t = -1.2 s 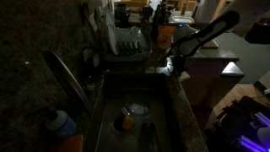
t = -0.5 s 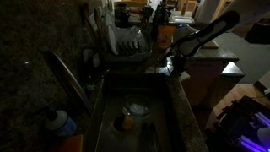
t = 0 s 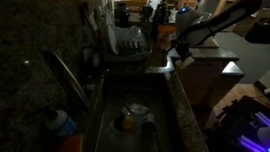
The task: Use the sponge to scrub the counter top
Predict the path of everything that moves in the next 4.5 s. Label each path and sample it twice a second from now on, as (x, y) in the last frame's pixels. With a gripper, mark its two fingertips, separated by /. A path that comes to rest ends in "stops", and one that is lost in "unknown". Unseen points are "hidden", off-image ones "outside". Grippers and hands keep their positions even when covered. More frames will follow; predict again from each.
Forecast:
yellow sponge: (184, 63) (185, 34) (181, 32) (179, 52) (178, 63) (176, 71) (173, 79) (173, 90) (178, 90) (186, 78)
gripper: (182, 60)/(183, 61) (185, 28)/(186, 29) (179, 25)/(180, 25) (177, 49)/(178, 49) (176, 63)/(176, 63) (173, 71)/(173, 71) (171, 75)/(171, 75) (169, 88)/(169, 88) (171, 90)/(172, 90) (190, 70)/(190, 70)

